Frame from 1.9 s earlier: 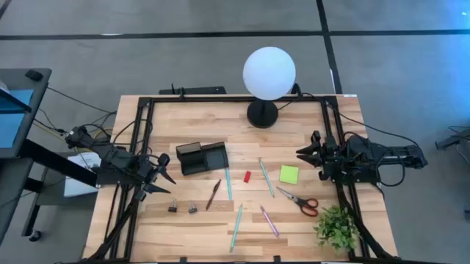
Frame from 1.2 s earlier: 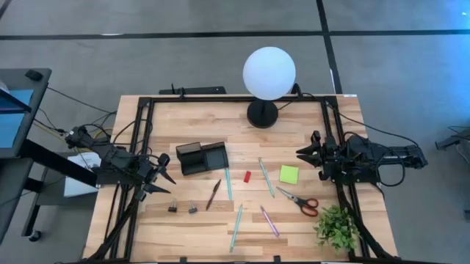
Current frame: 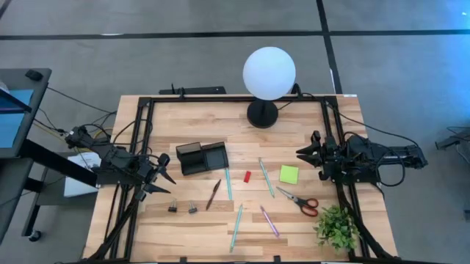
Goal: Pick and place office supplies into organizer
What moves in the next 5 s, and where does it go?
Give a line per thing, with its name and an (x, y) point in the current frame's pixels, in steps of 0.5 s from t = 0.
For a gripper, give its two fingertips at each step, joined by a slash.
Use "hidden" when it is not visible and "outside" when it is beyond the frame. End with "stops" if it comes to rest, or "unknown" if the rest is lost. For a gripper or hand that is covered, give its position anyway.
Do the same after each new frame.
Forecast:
robot's left gripper: (176, 185)/(171, 193) (176, 185)/(171, 193) (176, 185)/(171, 193) (176, 183)/(171, 192) (175, 181)/(170, 189) (179, 176)/(176, 184) (186, 181)/(183, 189) (193, 206)/(189, 214) (195, 204)/(193, 212) stops
robot's right gripper: (297, 156)/(296, 153) (297, 156)/(296, 153) (297, 156)/(296, 153) (297, 156)/(296, 153) (297, 156)/(296, 153) (297, 156)/(297, 152) (305, 149)/(304, 145) (291, 155)/(291, 152) (285, 160)/(285, 156) stops

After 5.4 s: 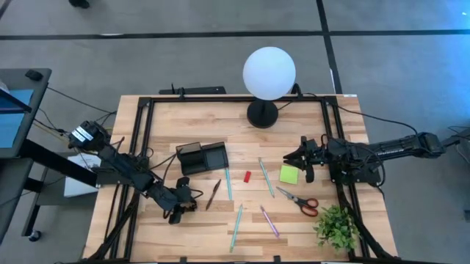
gray binder clip: (192, 209) hidden hidden hidden hidden hidden hidden hidden hidden (185, 156) (185, 156)
robot's left gripper: (197, 203)/(196, 210) (198, 202)/(198, 205) (199, 202)/(199, 203) (201, 199)/(201, 200) (202, 189)/(202, 190) (195, 161)/(195, 162) (193, 158)/(193, 159) (187, 149)/(190, 152) (193, 158)/(195, 162) (184, 193)/(185, 197) (167, 208)/(168, 212)

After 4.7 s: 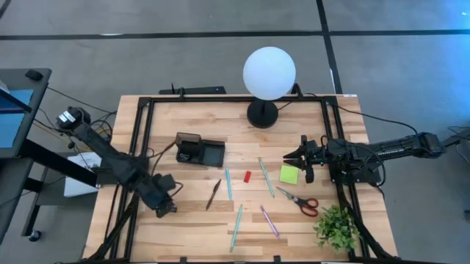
robot's left gripper: (173, 201)/(174, 205) (169, 209)/(170, 212) (171, 214)/(173, 216) (173, 201)/(174, 203) (182, 186)/(183, 187) (183, 187)/(183, 191) (182, 187)/(182, 195) (182, 186)/(182, 194) (183, 188)/(184, 191) (186, 186)/(186, 188) (185, 173)/(186, 175)

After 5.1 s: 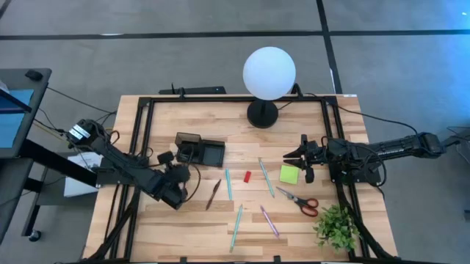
robot's left gripper: (184, 167)/(185, 167) (182, 176)/(182, 179) (186, 175)/(181, 184) (190, 176)/(184, 185) (189, 176)/(182, 184) (186, 177)/(182, 182) (190, 165)/(186, 170) (190, 153)/(187, 159) (195, 151)/(191, 159) (199, 152)/(195, 161) (233, 165)/(231, 175)

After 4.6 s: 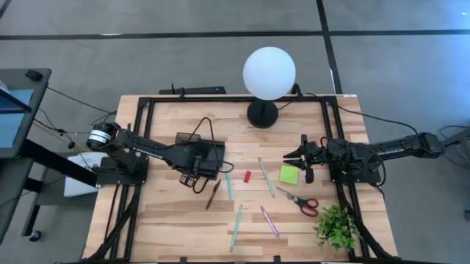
robot's left gripper: (203, 157)/(199, 165) (237, 163)/(237, 173) (248, 167)/(252, 176) (246, 168)/(251, 175) (244, 173)/(249, 180) (241, 180)/(243, 183) (242, 189)/(242, 189) (243, 184)/(244, 187) (249, 182)/(246, 189) (250, 179)/(247, 184) (251, 175)/(246, 181)

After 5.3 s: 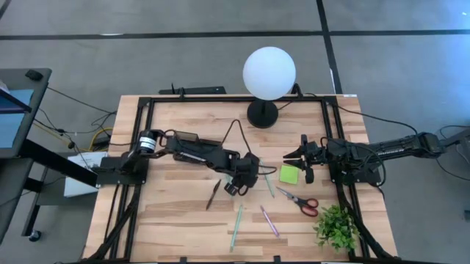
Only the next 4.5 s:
robot's left gripper: (251, 175)/(246, 181) (250, 178)/(246, 184) (246, 183)/(245, 184) (244, 182)/(243, 184) (243, 183)/(242, 185) (229, 174)/(228, 176) (195, 154)/(195, 156) (185, 156)/(185, 158) (187, 151)/(188, 153) (189, 148)/(191, 155)

